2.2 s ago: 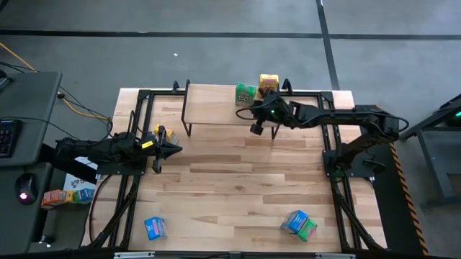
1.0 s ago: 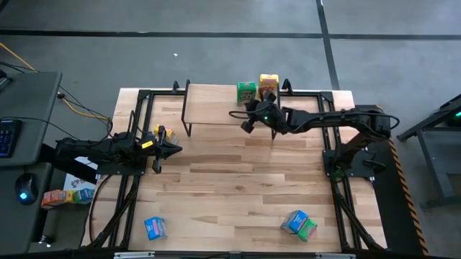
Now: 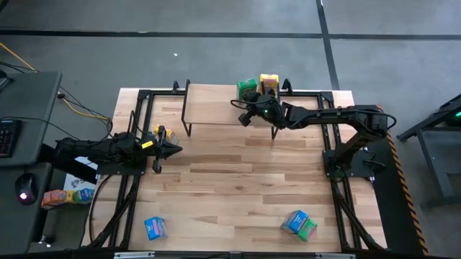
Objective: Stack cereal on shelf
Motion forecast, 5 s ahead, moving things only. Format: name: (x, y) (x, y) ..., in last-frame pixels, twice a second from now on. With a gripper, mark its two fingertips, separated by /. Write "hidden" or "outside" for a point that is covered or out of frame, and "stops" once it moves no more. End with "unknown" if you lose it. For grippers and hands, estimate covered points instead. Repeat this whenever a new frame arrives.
robot's left gripper: (183, 149)/(183, 149) (183, 149)/(183, 149) (183, 149)/(183, 149) (183, 149)/(183, 149) (183, 149)/(183, 149) (183, 149)/(182, 149) (180, 144)/(180, 144) (182, 139)/(181, 147) (184, 138)/(182, 149) (185, 141)/(182, 152) (186, 142)/(183, 153)
robot's right gripper: (243, 98)/(243, 98) (239, 98)/(239, 98) (237, 99)/(237, 99) (265, 107)/(265, 107) (284, 118)/(284, 118) (273, 151)/(273, 151) (266, 162)/(266, 162) (264, 159)/(264, 157) (265, 188)/(263, 175) (287, 207)/(289, 194) (295, 224)/(300, 210)

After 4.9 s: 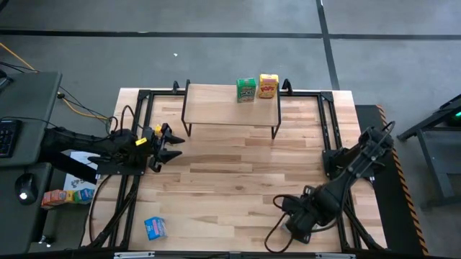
blue cereal box: (294, 222) (294, 222) (294, 222) (294, 221) (293, 218) (293, 208) (295, 198) (296, 196) hidden (297, 194) (297, 194)
robot's right gripper: (297, 226)/(301, 212) (297, 228)/(304, 216) (294, 228)/(305, 220) (290, 226)/(300, 217) (289, 220)/(299, 211) (290, 205)/(301, 197) (289, 193)/(300, 185) (293, 199)/(304, 191) (295, 214)/(306, 206) (302, 237)/(316, 234) (294, 236)/(309, 234)

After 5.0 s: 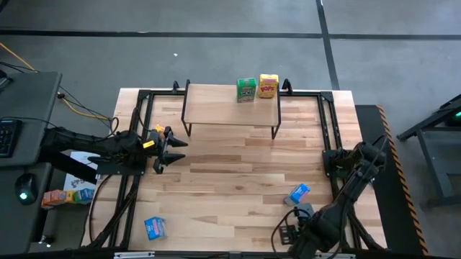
robot's right gripper: (294, 236)/(309, 234) (299, 232)/(313, 231) (298, 232)/(312, 229) (292, 236)/(301, 225) (292, 233)/(297, 219) (309, 229)/(309, 213) (312, 232)/(308, 217) (312, 236)/(306, 221) (309, 237)/(303, 223) stops

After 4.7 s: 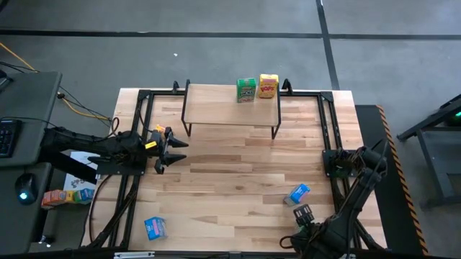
green cereal box with pink label: (302, 230) (301, 231) (301, 231) hidden hidden hidden hidden (241, 210) hidden (249, 98) (247, 103)
robot's right gripper: (310, 239)/(303, 225) (307, 238)/(301, 223) (297, 231)/(293, 216) (301, 235)/(299, 220) (305, 238)/(305, 223) (303, 237)/(302, 226) (285, 243)/(284, 234) (239, 165)/(240, 156) (248, 105)/(249, 97) (255, 104)/(256, 96) (252, 109)/(253, 102)

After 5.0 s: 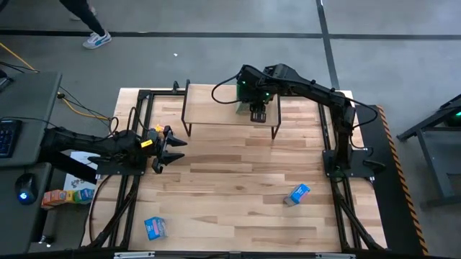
green cereal box with pink label: (247, 103) (245, 105) (246, 103) (247, 100) (247, 99) (246, 97) (244, 97) (242, 96) stops
robot's right gripper: (252, 109)/(253, 102) (250, 110)/(250, 103) (250, 109)/(251, 101) (251, 106)/(252, 97) (247, 103)/(248, 94) (249, 103)/(251, 94) (249, 100)/(250, 90) (246, 99)/(248, 90) (241, 102)/(244, 94) (238, 99)/(240, 90) (241, 98)/(243, 90)

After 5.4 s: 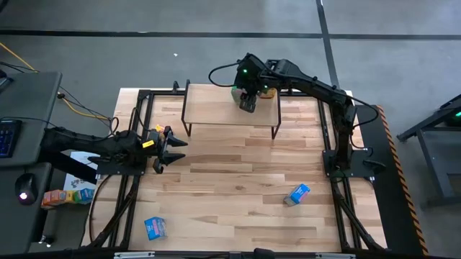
robot's right gripper: (241, 97)/(244, 89) (242, 100)/(244, 91) (243, 100)/(246, 91) (243, 100)/(247, 88) (248, 95)/(252, 82) (255, 82)/(259, 74) (252, 56)/(252, 56) (244, 60)/(244, 60) (242, 68)/(242, 68) (241, 72)/(241, 72) (239, 75)/(239, 75)

